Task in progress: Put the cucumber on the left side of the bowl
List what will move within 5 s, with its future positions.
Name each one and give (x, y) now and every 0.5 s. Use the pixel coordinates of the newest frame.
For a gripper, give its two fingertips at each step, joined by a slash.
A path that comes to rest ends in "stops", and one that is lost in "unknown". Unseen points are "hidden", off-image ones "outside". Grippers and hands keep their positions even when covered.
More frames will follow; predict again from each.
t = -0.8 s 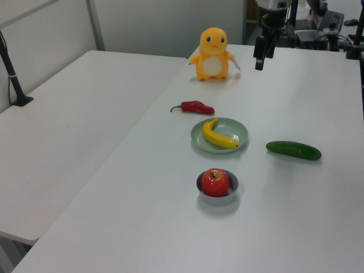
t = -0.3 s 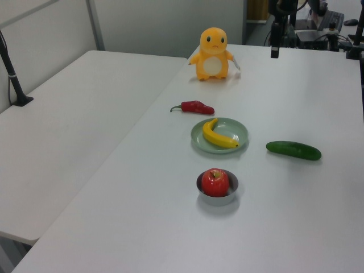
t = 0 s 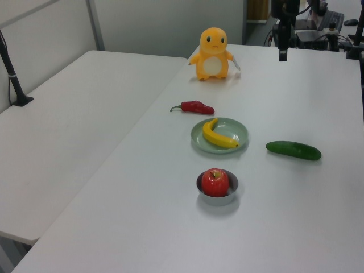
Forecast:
green cucumber: (294, 150) (294, 150) (294, 150) (294, 150) (294, 150) (294, 150) (292, 148) (268, 131) (230, 125) (218, 163) (215, 207)
gripper: (284, 49)/(283, 61) (287, 47)/(283, 58) (295, 69)/(291, 81) (293, 101)/(289, 115) (298, 124)/(294, 139) (298, 139)/(293, 155) (295, 148)/(293, 157) (271, 130)/(267, 137) (232, 126)/(225, 131) (221, 162)/(214, 169) (216, 204)/(210, 213)

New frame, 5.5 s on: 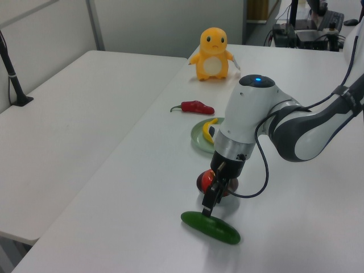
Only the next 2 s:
gripper: (215, 202)/(206, 214) (208, 176)/(195, 190) (246, 93)/(243, 108) (272, 59)/(263, 70) (275, 58)/(265, 69)

